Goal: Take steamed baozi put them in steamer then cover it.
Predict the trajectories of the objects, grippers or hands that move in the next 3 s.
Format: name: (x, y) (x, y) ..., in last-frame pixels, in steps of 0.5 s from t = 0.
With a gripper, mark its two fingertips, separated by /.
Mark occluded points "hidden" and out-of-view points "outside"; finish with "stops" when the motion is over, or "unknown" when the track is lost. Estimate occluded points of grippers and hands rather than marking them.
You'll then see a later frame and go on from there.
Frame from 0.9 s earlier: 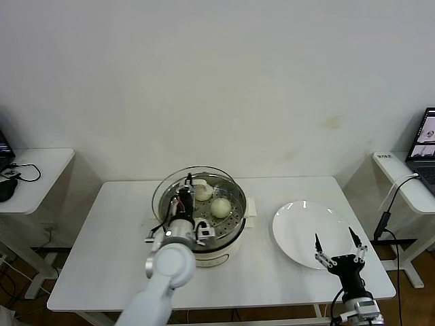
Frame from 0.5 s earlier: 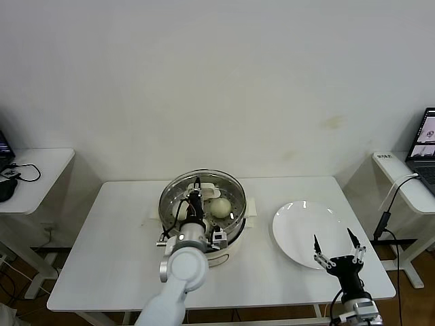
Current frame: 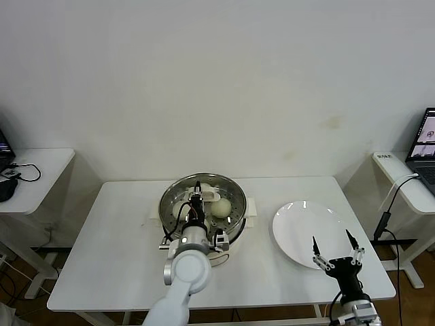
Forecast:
robot's left gripper: (201, 183)/(201, 185) (202, 185)/(202, 186) (202, 183)/(203, 188) (201, 181)/(204, 198) (173, 189)/(191, 207) (128, 223)/(163, 231) (108, 259)/(141, 259)
robot's right gripper: (348, 230)/(316, 236) (347, 230)/(315, 236) (346, 230)/(314, 236) (345, 231)/(314, 237) (343, 237)/(312, 243) (333, 248)/(303, 255) (333, 261)/(303, 267)

